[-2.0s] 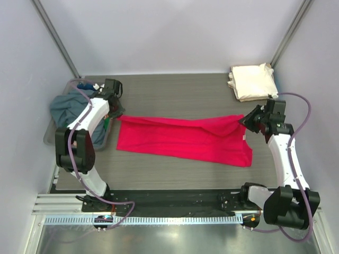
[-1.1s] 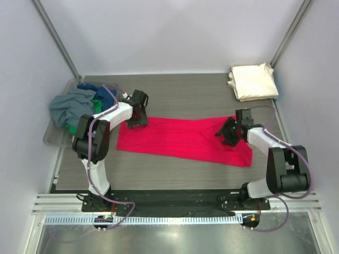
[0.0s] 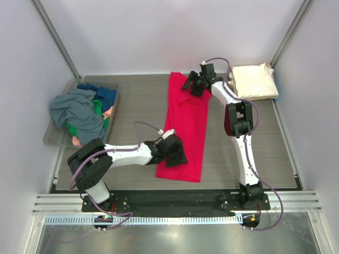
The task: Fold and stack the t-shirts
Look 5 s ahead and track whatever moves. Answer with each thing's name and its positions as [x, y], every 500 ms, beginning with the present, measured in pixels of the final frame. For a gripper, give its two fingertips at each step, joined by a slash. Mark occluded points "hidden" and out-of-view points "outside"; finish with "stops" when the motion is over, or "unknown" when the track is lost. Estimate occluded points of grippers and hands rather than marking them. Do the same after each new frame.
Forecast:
red t-shirt: [185, 129] [186, 132] [185, 132] [185, 132] [185, 132] [185, 132] [185, 127] [185, 112] [184, 110] stops
robot's left gripper: [177, 165]/[187, 163] [186, 173]/[195, 171] [171, 161]/[186, 160] [147, 174]/[159, 173] [157, 182]/[167, 180] [166, 184]/[168, 184] [167, 174]/[167, 174] [163, 123]/[163, 123] [164, 109]/[164, 109] [161, 102]/[169, 100] [151, 110]/[161, 106]
robot's right gripper: [181, 90]/[189, 95] [174, 88]/[184, 92] [177, 71]/[188, 75] [207, 136]/[221, 141] [207, 174]/[218, 178] [206, 182]/[208, 183] [209, 169]/[209, 169] [212, 122]/[212, 122] [206, 110]/[207, 111] [200, 99]/[210, 104] [206, 108]/[215, 112]

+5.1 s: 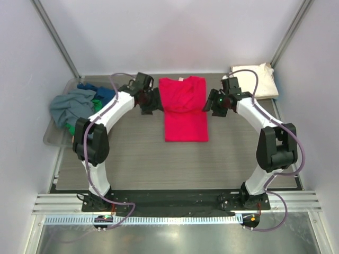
red t-shirt: [184, 109] [184, 109] [184, 109] [184, 109] [184, 109] [184, 109] [184, 109] [183, 114] [181, 130] [180, 132] [179, 132]
robot's left gripper: [153, 114]/[163, 110] [155, 141]/[165, 139] [149, 149]/[160, 146] [158, 144]/[167, 141] [162, 140]/[170, 137] [165, 139]/[169, 136] [167, 139]/[171, 136] [169, 143]/[169, 143] [168, 157]/[168, 157] [161, 139]/[161, 139] [159, 126]/[159, 126]
robot's right gripper: [202, 111]/[212, 115] [178, 115]/[187, 116] [181, 87]/[191, 89] [201, 134]/[211, 137] [201, 139]/[209, 142] [201, 138]/[207, 141] [204, 142]/[205, 142] [205, 145]/[205, 145] [213, 149]/[213, 149] [214, 134]/[214, 134] [208, 123]/[209, 123]

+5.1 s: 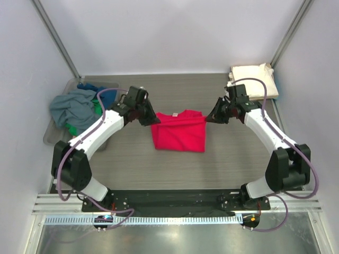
red t-shirt: [179, 132] [177, 126] [176, 124] [176, 124] [176, 126] [174, 127] [174, 127] [176, 126] [204, 105] [233, 84] [243, 81]
robot's left gripper: [159, 122]/[159, 122] [158, 112]/[158, 112] [147, 105]/[155, 101] [165, 129]/[171, 127] [159, 138]/[167, 136] [141, 126]/[152, 125] [125, 143]/[138, 142] [121, 146]/[134, 145] [117, 143]/[130, 142] [119, 144]/[132, 143] [121, 145]/[133, 144]
robot's right gripper: [207, 119]/[208, 120] [200, 108]/[201, 109] [202, 102]/[213, 109] [188, 122]/[194, 126] [194, 137]/[201, 141] [197, 114]/[209, 120] [189, 112]/[197, 118] [186, 122]/[187, 123] [213, 91]/[214, 91] [238, 67]/[240, 67] [251, 62]/[253, 62]

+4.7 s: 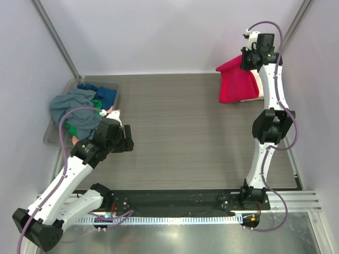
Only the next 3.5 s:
red t-shirt: [239, 80] [245, 81] [248, 80] stops
robot's left gripper: [120, 144]/[133, 143] [121, 145]/[134, 144] [121, 145]/[134, 144] [122, 146]/[134, 145] [121, 144]/[133, 144] [118, 143]/[131, 142] [113, 141]/[127, 140] [103, 141]/[121, 138]
robot's right gripper: [242, 67]/[243, 66] [258, 64]/[259, 64] [263, 68]/[264, 68] [262, 65]/[274, 66] [275, 53]/[292, 57] [245, 49]/[260, 58] [197, 127]/[212, 130] [199, 142]/[212, 145]

